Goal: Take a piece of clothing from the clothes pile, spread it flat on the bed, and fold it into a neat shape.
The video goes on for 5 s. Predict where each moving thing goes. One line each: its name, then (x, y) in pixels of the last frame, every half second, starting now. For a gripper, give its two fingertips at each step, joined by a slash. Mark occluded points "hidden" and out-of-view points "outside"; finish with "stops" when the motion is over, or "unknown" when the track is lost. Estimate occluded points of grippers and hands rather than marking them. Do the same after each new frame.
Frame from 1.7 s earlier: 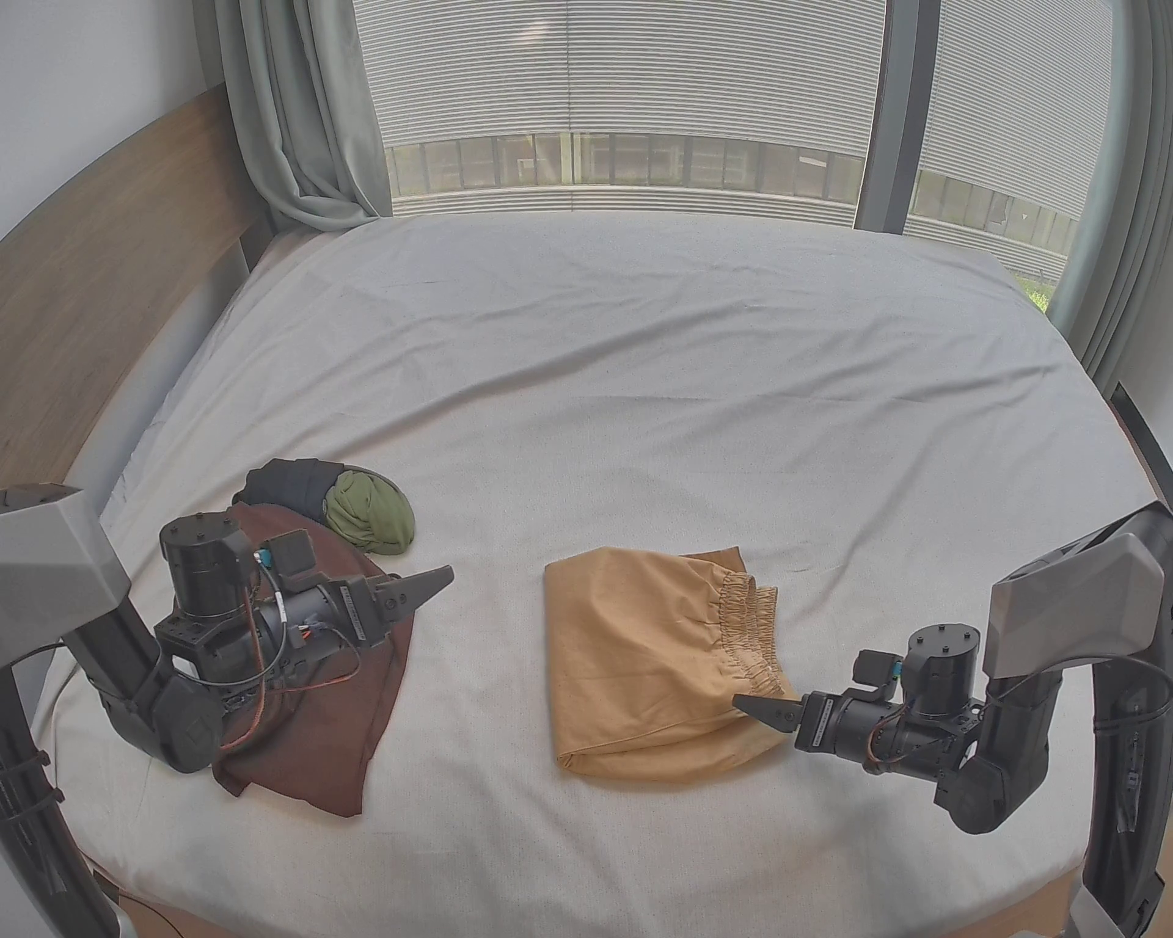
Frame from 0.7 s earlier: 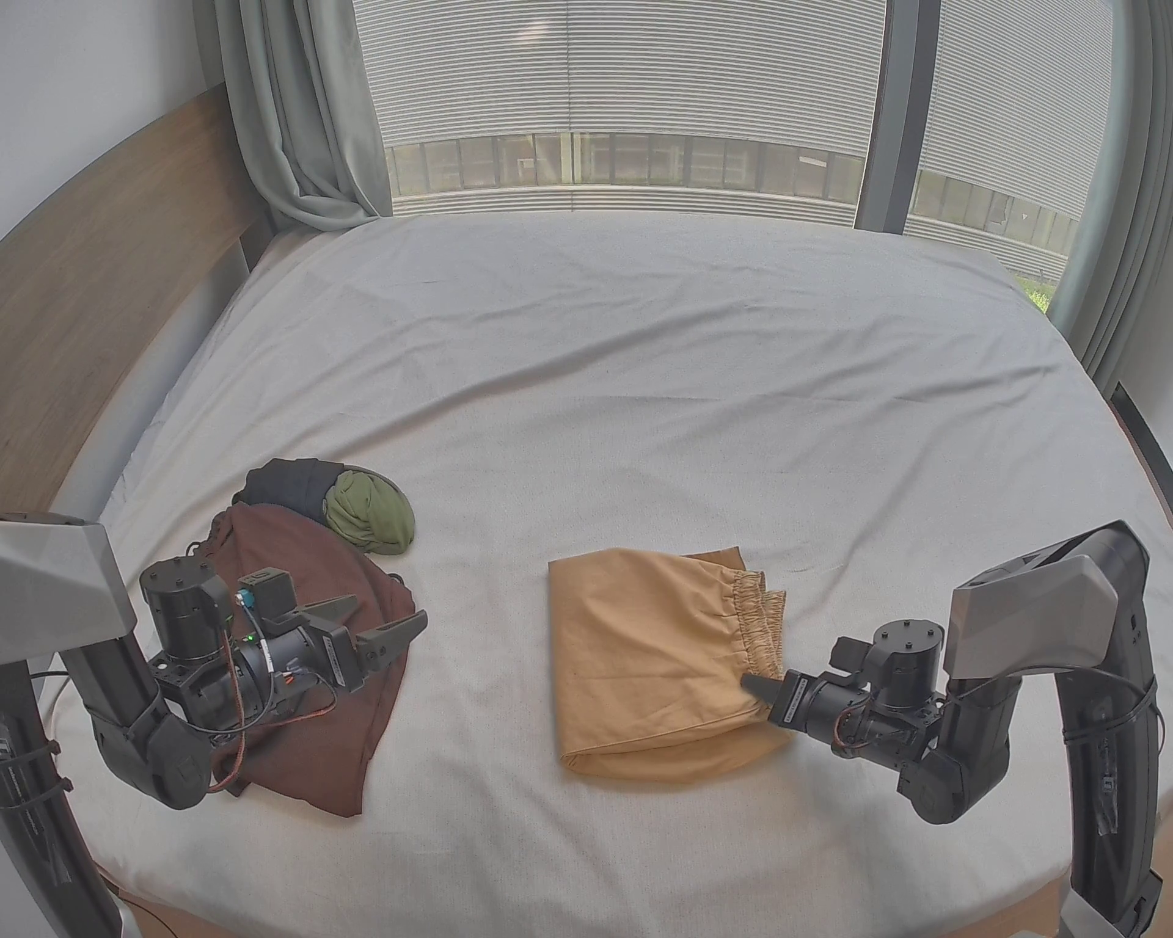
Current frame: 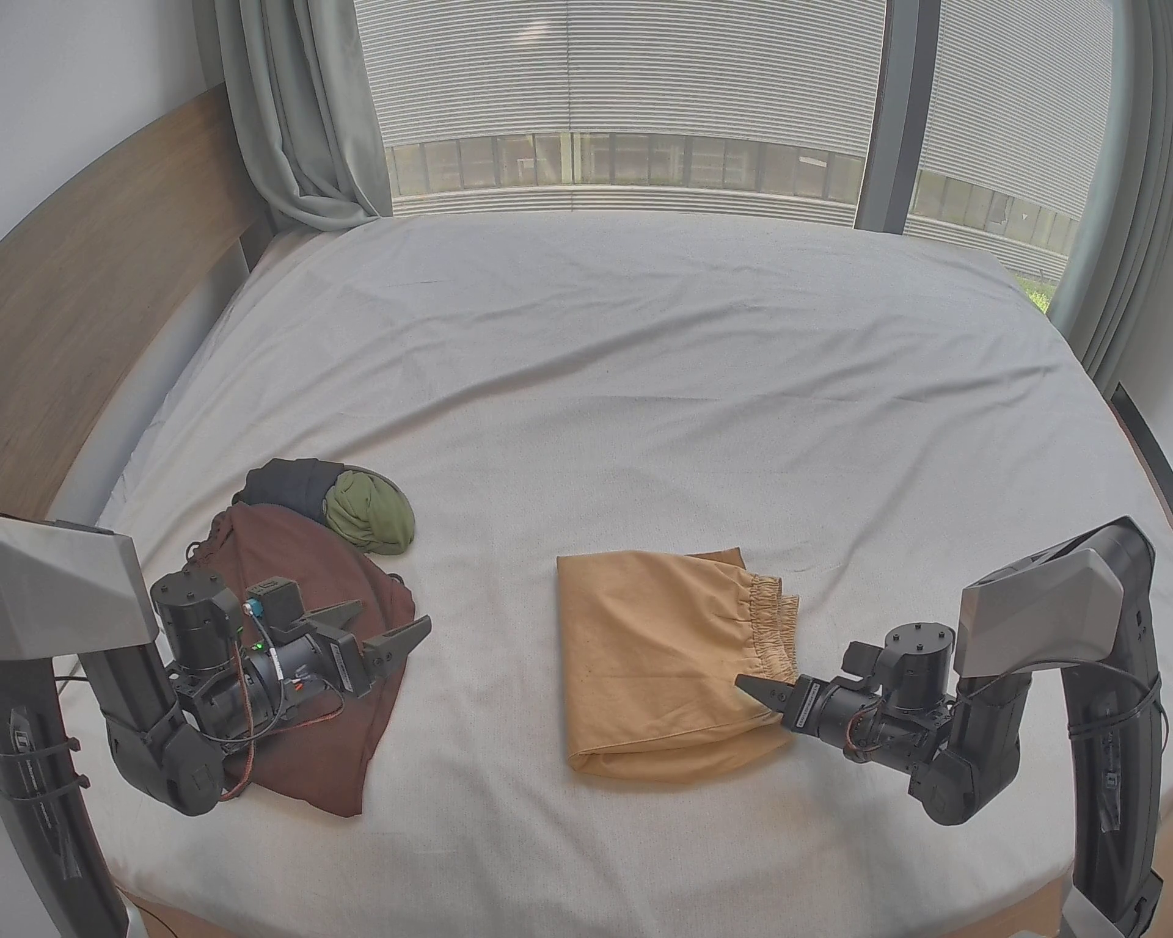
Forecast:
tan shorts: (673, 665) (672, 665) (671, 665) (671, 664) (664, 658) (663, 643) (661, 616) (655, 584) (648, 552) (646, 520) (640, 491)
robot's right gripper: (742, 675)/(786, 688) (754, 692)/(811, 704) (721, 692)/(776, 706) (713, 688)/(750, 701) (715, 685)/(723, 689) (706, 633)/(714, 637) (704, 582)/(711, 585) (698, 554)/(705, 559) (686, 504)/(693, 509) (676, 459)/(684, 465) (672, 441)/(679, 447)

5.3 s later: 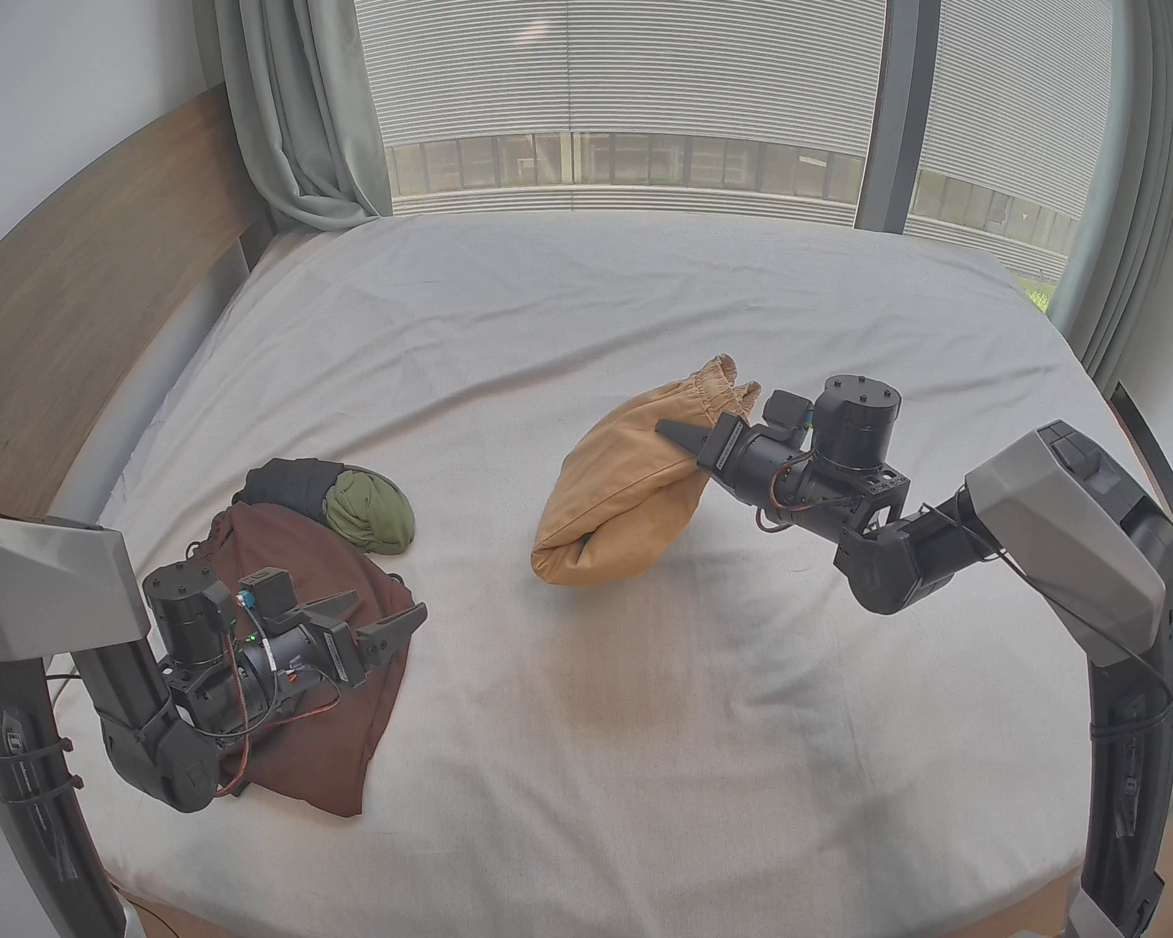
tan shorts: (632, 476) (623, 471) (625, 497) (635, 535) (641, 539) (645, 541) stops
robot's left gripper: (356, 593)/(421, 608) (357, 593)/(421, 606) (356, 593)/(421, 606) (357, 593)/(421, 606) (357, 592)/(422, 605) (357, 589)/(421, 602) (357, 587)/(421, 600) (356, 586)/(421, 599) (357, 587)/(422, 601) (364, 587)/(426, 597) (383, 578)/(447, 592)
robot's right gripper: (662, 423)/(670, 430) (649, 402)/(656, 408) (651, 458)/(659, 463) (677, 543)/(685, 546) (688, 552)/(697, 556) (713, 517)/(759, 542) (722, 456)/(768, 484) (665, 456)/(716, 481) (665, 509)/(716, 528) (669, 528)/(720, 546) (688, 504)/(742, 525)

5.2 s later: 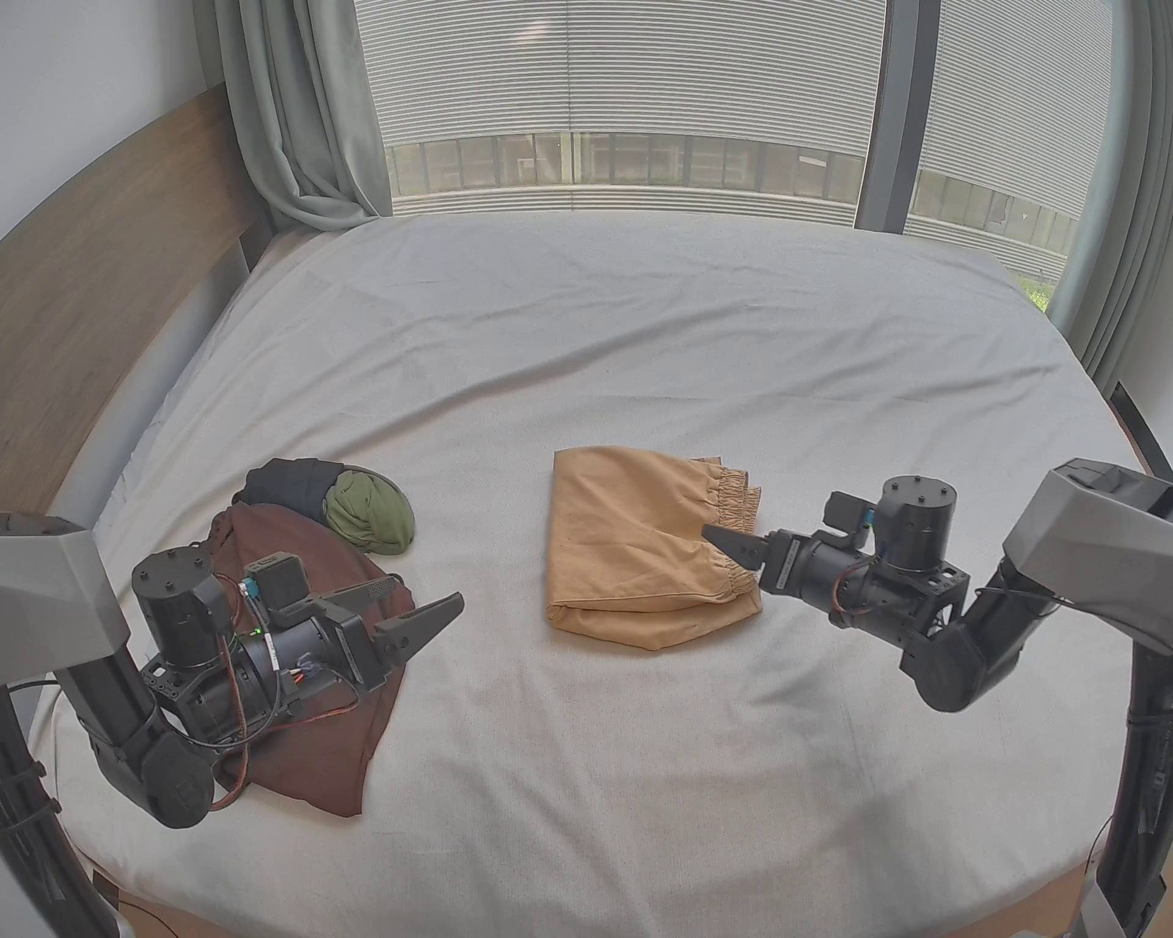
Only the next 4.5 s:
robot's left gripper: (392, 580)/(457, 599) (382, 635)/(452, 689) (336, 631)/(409, 709) (279, 691)/(343, 800) (166, 781)/(233, 918) (84, 782)/(169, 860) (51, 784)/(134, 830) stops
robot's right gripper: (707, 525)/(766, 537) (790, 608)/(855, 583) (957, 634)/(1006, 595) (1102, 688)/(1137, 647) (1111, 775)/(1154, 725) (1140, 748)/outside (1127, 761)/outside (1118, 769)/outside stops

